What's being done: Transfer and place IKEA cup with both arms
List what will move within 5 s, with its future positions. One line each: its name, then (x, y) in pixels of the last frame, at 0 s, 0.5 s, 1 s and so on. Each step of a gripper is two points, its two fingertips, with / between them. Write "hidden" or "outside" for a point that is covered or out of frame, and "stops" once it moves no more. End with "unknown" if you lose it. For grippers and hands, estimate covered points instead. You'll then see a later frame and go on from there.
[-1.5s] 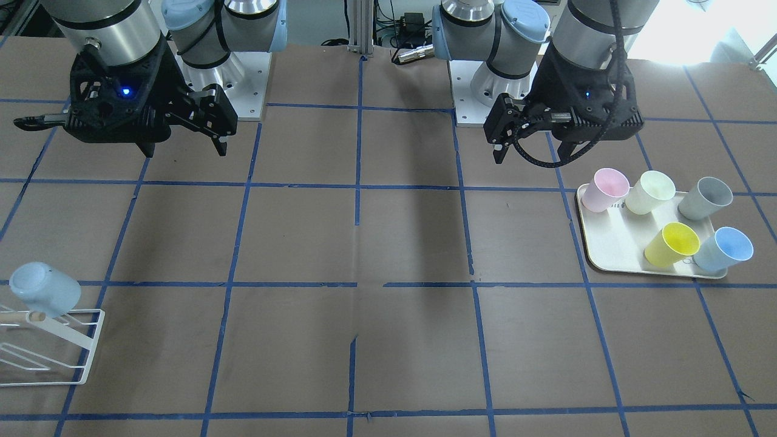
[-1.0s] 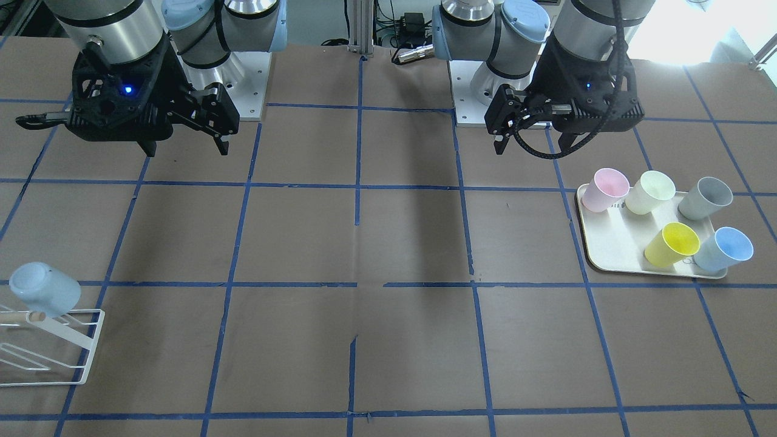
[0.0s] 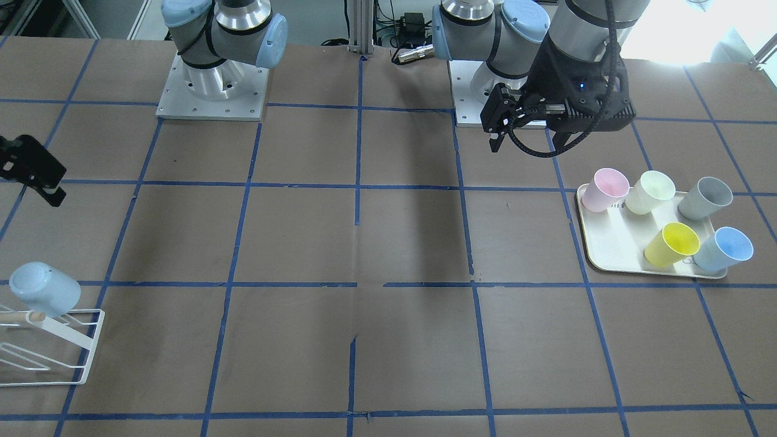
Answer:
light blue cup: (45, 289) (45, 289) (45, 289) (40, 289) (35, 290) (31, 290) (93, 254) (156, 218) (218, 182) (260, 143) (300, 104)
robot's left gripper: (553, 147)/(495, 149) (551, 145)/(494, 148) (551, 144)/(494, 147) (555, 145)/(498, 147) (555, 146)/(498, 148) (556, 146)/(499, 148) (554, 146)/(497, 148) (545, 147)/(495, 144) (556, 156)/(530, 147) (486, 165)/(489, 153) (418, 141)/(420, 119)
robot's right gripper: (60, 199)/outside (56, 262)/outside (60, 280)/outside (67, 283)/(10, 280) (61, 288)/(17, 285) (45, 283)/(2, 280) (54, 243)/(10, 242) (160, 197)/(128, 208) (222, 162)/(202, 185) (286, 116)/(277, 152) (333, 60)/(326, 104)

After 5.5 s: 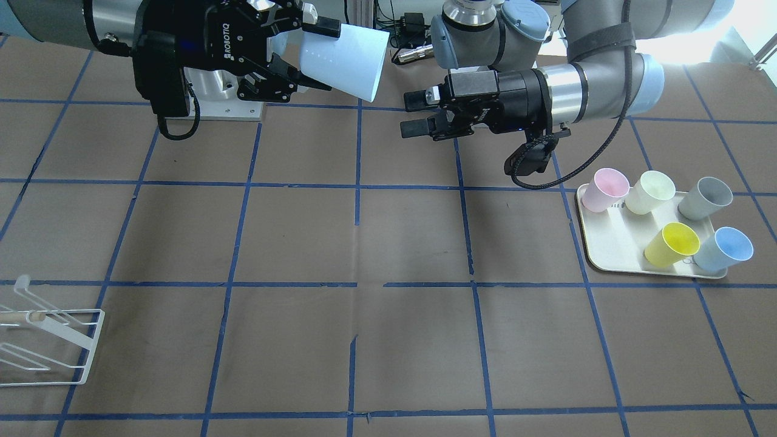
light blue cup: (345, 61) (346, 64) (346, 67) (346, 70) (347, 73) (352, 72) (357, 71) (404, 100) (477, 148) (550, 197) (604, 218)
robot's left gripper: (399, 130)/(403, 104) (379, 111)/(385, 81) (361, 90)/(363, 56) (356, 88)/(359, 63) (354, 84)/(356, 70) (353, 71)/(353, 68) (355, 71)/(355, 69) (405, 113)/(404, 111) (496, 167)/(495, 166) (568, 196)/(566, 196) (623, 219)/(621, 219)
robot's right gripper: (340, 34)/(332, 80) (340, 37)/(333, 82) (340, 45)/(334, 90) (340, 47)/(333, 91) (340, 48)/(333, 91) (337, 38)/(329, 92) (328, 25)/(319, 91) (298, 52)/(279, 107) (255, 114)/(215, 137) (235, 147)/(182, 150) (216, 175)/(154, 175)

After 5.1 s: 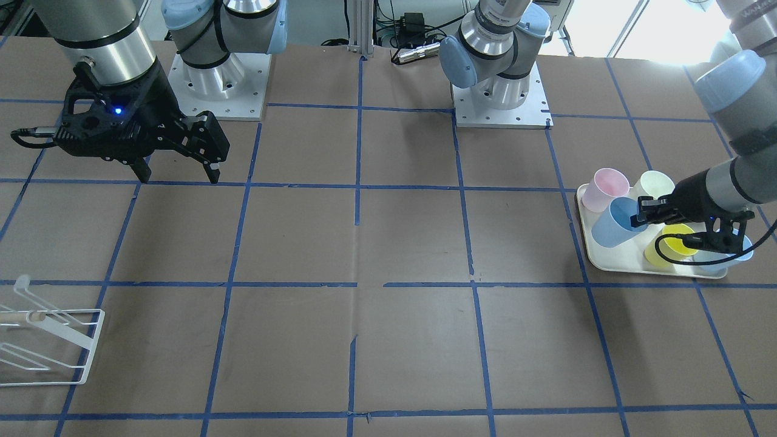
light blue cup: (617, 222) (617, 234) (618, 242) stops
robot's left gripper: (633, 223)/(632, 223) (636, 240)/(635, 239) (632, 243)/(630, 243) (634, 247)/(626, 245) (657, 252)/(622, 243) (630, 250)/(584, 246) (572, 219)/(516, 218) (575, 173)/(516, 175) (572, 148)/(513, 149) stops
robot's right gripper: (213, 179)/(151, 178) (210, 183)/(147, 181) (202, 181)/(139, 176) (199, 177)/(136, 170) (200, 177)/(137, 169) (214, 170)/(152, 168) (220, 166)/(157, 166) (220, 166)/(158, 164) (224, 164)/(164, 161) stops

